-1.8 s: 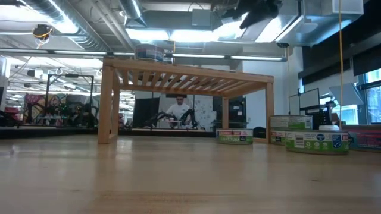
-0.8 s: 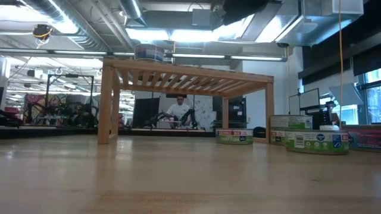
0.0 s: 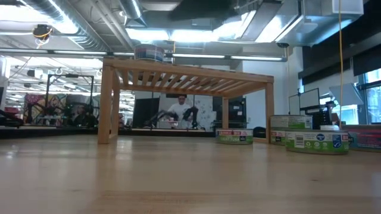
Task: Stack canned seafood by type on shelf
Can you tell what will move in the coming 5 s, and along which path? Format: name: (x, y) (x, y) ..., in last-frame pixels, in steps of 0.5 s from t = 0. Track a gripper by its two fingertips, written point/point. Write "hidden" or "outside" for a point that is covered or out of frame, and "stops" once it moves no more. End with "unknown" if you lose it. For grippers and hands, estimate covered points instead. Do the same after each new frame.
blue and pink seafood can: hidden hidden hidden hidden (1, 134) (22, 135) (32, 136) (37, 136) stops
robot's left gripper: outside outside outside outside outside (3, 128)/(3, 128) (14, 129)/(14, 129) (24, 122)/(24, 122) (30, 115)/(30, 115) (25, 114)/(25, 114) (28, 114)/(22, 112)
robot's right gripper: outside/(167, 19) (83, 80)/(110, 95) (73, 101)/(104, 111) (70, 96)/(94, 95) (77, 107)/(92, 92) (115, 147)/(112, 116) (114, 146)/(112, 115) (101, 125)/(103, 95) (102, 128)/(103, 97) (119, 141)/(115, 104) (126, 143)/(110, 95)

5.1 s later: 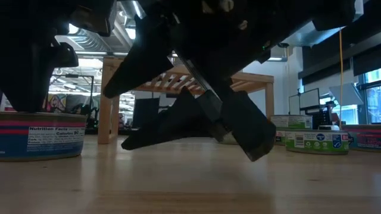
blue and pink seafood can: (39, 136) (40, 137) (40, 137) (43, 130) (45, 124) (41, 124) (37, 124) (33, 117) (35, 116) (40, 115) (54, 116)
robot's left gripper: (30, 114)/(22, 111) (28, 130)/(19, 129) (19, 132)/(19, 132) (28, 124)/(28, 124) (36, 121)/(36, 121) (32, 119)/(32, 119) (7, 123)/(7, 123) outside outside (15, 146)/(15, 146) (23, 159)/(23, 159)
robot's right gripper: (125, 143)/(109, 95) (101, 124)/(92, 78) (102, 126)/(93, 80) (100, 128)/(90, 81) (101, 126)/(99, 87) (96, 135)/(113, 129) (90, 125)/(113, 137) (102, 135)/(118, 142) (104, 136)/(117, 141) (106, 139)/(119, 143) (138, 146)/(143, 148)

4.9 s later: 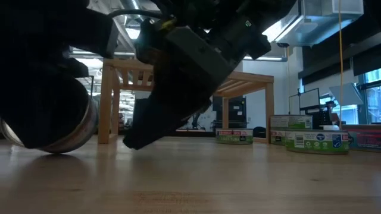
blue and pink seafood can: (49, 115) (75, 118) (90, 119) (94, 119) (92, 119) (96, 119) (96, 119) (101, 119) (113, 119) (124, 115) (136, 100)
robot's left gripper: (27, 153)/(27, 153) (10, 159)/(8, 159) outside outside (40, 127)/(31, 130) (53, 130)/(49, 132) (55, 131)/(54, 131) (66, 129)/(66, 129) (78, 129)/(77, 129) (84, 117)/(84, 117) (86, 53)/(86, 53)
robot's right gripper: (127, 143)/(135, 147) (161, 139)/(162, 140) (152, 134)/(155, 133) (140, 125)/(143, 118) (125, 110)/(130, 107) (124, 109)/(128, 107) (126, 112)/(130, 107) (124, 109)/(124, 103) (121, 107)/(123, 104) (129, 114)/(132, 114) (138, 61)/(143, 75)

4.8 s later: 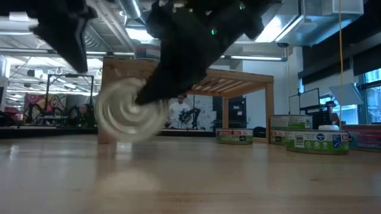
blue and pink seafood can: (132, 110) (142, 84) (152, 58) (156, 49) (157, 51) (158, 52) (158, 53) (161, 55) (166, 56) (169, 57) (169, 57)
robot's left gripper: (84, 73)/(84, 73) (100, 28)/(100, 28) (140, 6)/(141, 6) (158, 24)/(158, 24) (159, 33)/(159, 33) (159, 35)/(159, 35) (159, 36)/(159, 36) (159, 40)/(159, 40) (159, 42)/(159, 42) (159, 41)/(159, 41) (161, 33)/(161, 33)
robot's right gripper: (138, 99)/(141, 104) (148, 26)/(152, 45) (157, 35)/(163, 50) (158, 38)/(165, 53) (158, 38)/(166, 56) (160, 42)/(169, 59) (163, 48)/(171, 64) (162, 35)/(170, 52) (169, 51)/(179, 64) (170, 36)/(178, 47) (204, 18)/(209, 29)

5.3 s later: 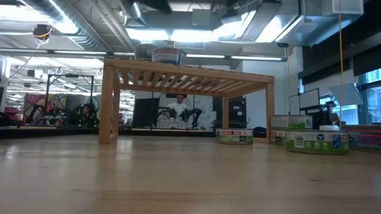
green tuna can: (317, 142) (317, 142) (317, 142) (317, 142) (315, 142) (311, 143) (301, 144) (300, 146) (299, 147) (297, 148) (296, 148)
robot's left gripper: (171, 13)/(171, 13) outside (220, 23)/(220, 23) (229, 46)/(229, 46) (230, 50)/(230, 50) (232, 47)/(232, 47) (232, 47)/(232, 46) (232, 47)/(232, 47) (237, 45)/(233, 43) (262, 109)/(254, 118) (275, 124)/(267, 137)
robot's right gripper: outside/(227, 7) outside/(267, 3) (331, 56)/(309, 61) (348, 113)/(329, 105) (351, 141)/(330, 128) (339, 143)/(328, 136) (332, 151)/(323, 147) (337, 153)/(326, 150) (331, 148)/(325, 147) (319, 138)/(319, 138) (314, 132)/(314, 133)

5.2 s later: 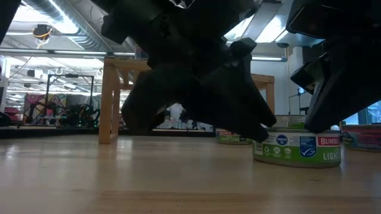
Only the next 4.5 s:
green tuna can: (296, 148) (289, 147) (281, 147) (275, 144) (272, 133) (269, 122) (268, 122) (264, 122) (254, 121) (240, 121)
robot's left gripper: (273, 125)/(265, 138) (264, 134)/(258, 142) (261, 137)/(261, 137) (255, 142)/(255, 142) (242, 157)/(242, 157) (242, 156)/(242, 157) (243, 153)/(243, 153) (238, 150)/(231, 163) (227, 146)/(235, 148) (223, 150)/(235, 146)
robot's right gripper: (314, 132)/(313, 132) (305, 118)/(303, 119) (311, 87)/(309, 89) (315, 80)/(297, 96) (310, 75)/(295, 97) (316, 73)/(299, 96) (311, 111)/(299, 122) (295, 123)/(288, 131) (269, 128)/(272, 140) (252, 128)/(260, 141)

